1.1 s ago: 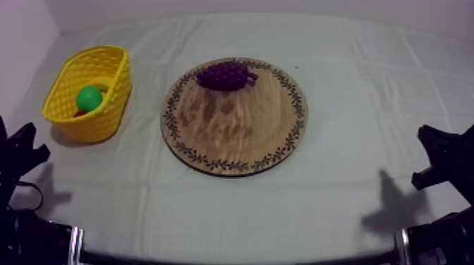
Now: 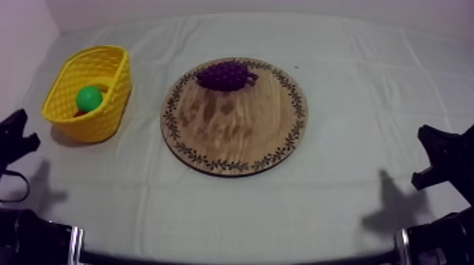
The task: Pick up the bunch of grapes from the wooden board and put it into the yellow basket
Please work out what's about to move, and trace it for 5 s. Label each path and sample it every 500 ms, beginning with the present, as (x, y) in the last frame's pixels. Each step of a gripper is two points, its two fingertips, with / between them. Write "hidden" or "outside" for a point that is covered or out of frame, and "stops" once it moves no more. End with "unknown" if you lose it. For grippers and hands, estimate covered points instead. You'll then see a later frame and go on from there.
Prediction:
robot's left gripper: (27, 116)/(27, 116) (26, 47)/(26, 47) outside outside (193, 30)/(193, 30) (185, 32)/(201, 50) (183, 40)/(202, 74) (206, 56)/(222, 90) (223, 62)/(239, 95) (227, 70)/(240, 93) (222, 68)/(235, 90)

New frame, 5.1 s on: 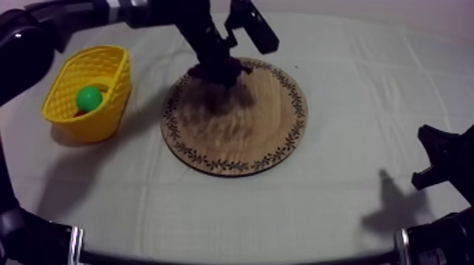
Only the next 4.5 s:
purple bunch of grapes: (218, 71) (159, 44) (108, 52) (77, 63) (84, 83) (97, 102) stops
robot's left gripper: (218, 63)/(233, 85) (157, 39)/(177, 61) (83, 26)/(111, 31) (72, 66)/(100, 68) (67, 70)/(97, 71) (60, 59)/(93, 56) (47, 48)/(49, 47) (30, 99)/(30, 99) (38, 128)/(38, 128) (33, 127)/(33, 127)

